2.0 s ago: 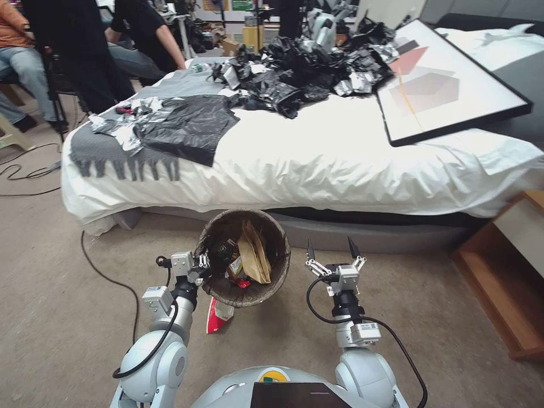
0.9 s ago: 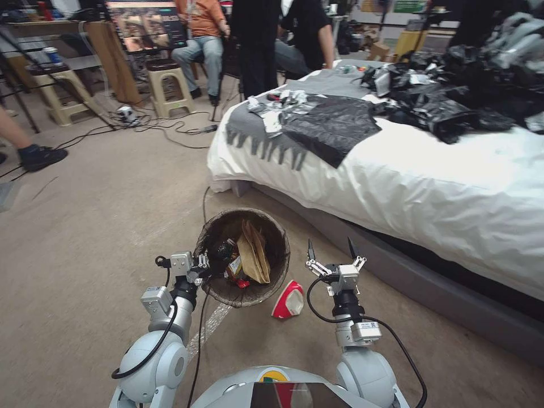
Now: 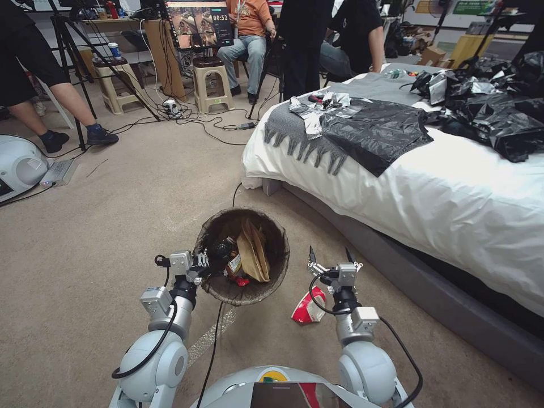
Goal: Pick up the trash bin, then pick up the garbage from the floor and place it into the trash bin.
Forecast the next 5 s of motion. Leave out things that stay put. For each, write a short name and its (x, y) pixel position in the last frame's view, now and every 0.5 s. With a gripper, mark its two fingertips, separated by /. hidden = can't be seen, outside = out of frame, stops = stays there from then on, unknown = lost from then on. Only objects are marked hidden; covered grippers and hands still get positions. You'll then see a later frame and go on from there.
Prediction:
crushed red and white paper cup: (309, 306) (309, 306) (309, 306) (310, 305) (311, 305) (313, 305) (316, 305) (299, 274) (282, 242) (264, 232) (253, 248)
robot's right gripper: (347, 238)/(310, 240) (332, 272)/(303, 270) (322, 297)/(297, 294) (325, 305)/(300, 302) (319, 304)/(307, 302) (316, 302)/(312, 301) (316, 300)/(316, 300) (321, 252)/(321, 252) (288, 211)/(288, 211) (264, 226)/(264, 227) (253, 241)/(252, 242)

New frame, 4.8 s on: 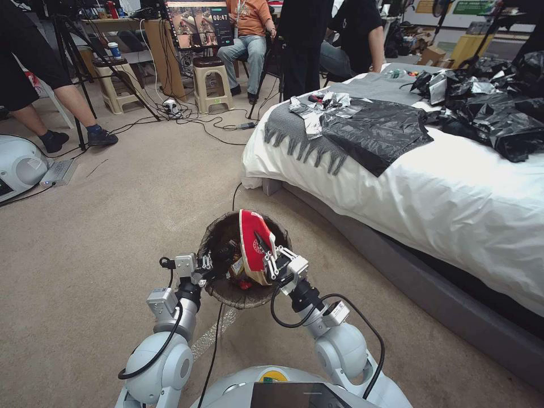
crushed red and white paper cup: (256, 244) (249, 255) (248, 261) (248, 262) (246, 261) (245, 260) (243, 259) (242, 259) (241, 259) (248, 263) (250, 270)
robot's left gripper: (211, 242)/(211, 242) (211, 242)/(211, 242) (211, 242)/(212, 242) (210, 242)/(211, 242) (208, 242)/(209, 242) (206, 242)/(207, 242) (204, 241)/(205, 241) (203, 241)/(204, 241) (203, 241)/(204, 241) (207, 243)/(208, 243) (231, 260)/(231, 260)
robot's right gripper: (255, 237)/(255, 237) (258, 242)/(247, 249) (267, 238)/(241, 256) (299, 209)/(262, 227) (339, 210)/(298, 220) (344, 215)/(305, 222) stops

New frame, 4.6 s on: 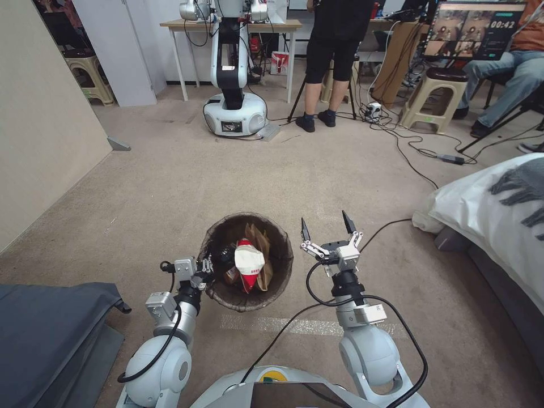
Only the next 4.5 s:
mesh trash bin with dark liner: (246, 262) (248, 269) (249, 277) (250, 284) (250, 279) stops
crushed red and white paper cup: (249, 263) (250, 272) (252, 280) (253, 289) (249, 277) (247, 270) stops
robot's left gripper: (210, 244)/(210, 244) (231, 266)/(231, 265) (222, 269)/(223, 269) (219, 275)/(220, 275) (214, 281)/(224, 276) (209, 280)/(227, 271) (206, 262)/(226, 257) (188, 227)/(219, 231) (181, 225)/(217, 229) (181, 226)/(217, 229)
robot's right gripper: (341, 213)/(303, 220) (341, 212)/(303, 219) (341, 213)/(303, 221) (340, 215)/(302, 223) (339, 217)/(300, 225) (338, 217)/(300, 225) (338, 216)/(299, 225) (353, 232)/(314, 234) (360, 239)/(322, 240) (360, 239)/(322, 239)

